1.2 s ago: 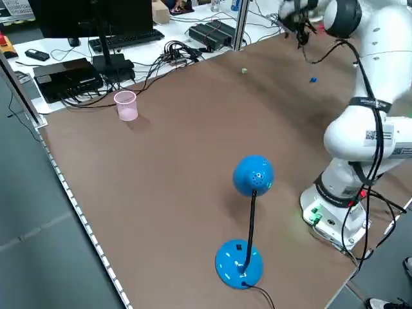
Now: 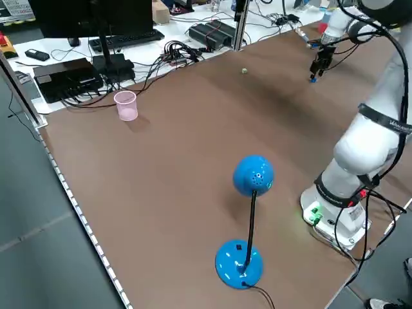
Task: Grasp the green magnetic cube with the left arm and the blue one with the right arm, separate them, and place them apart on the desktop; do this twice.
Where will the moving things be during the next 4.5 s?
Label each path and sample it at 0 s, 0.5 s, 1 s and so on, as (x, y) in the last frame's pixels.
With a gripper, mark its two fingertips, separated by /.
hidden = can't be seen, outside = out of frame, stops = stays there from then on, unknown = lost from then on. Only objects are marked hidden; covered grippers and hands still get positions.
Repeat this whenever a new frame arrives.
small blue cube: (313, 80) (313, 79) (305, 72) (293, 60) (282, 52) (273, 49) (273, 53) stops
black robot gripper: (312, 78)/(320, 76) (311, 79)/(316, 78) (304, 73)/(308, 73) (292, 61)/(296, 61) (280, 53)/(284, 53) (272, 48)/(275, 49) (272, 44)/(275, 44) outside outside outside

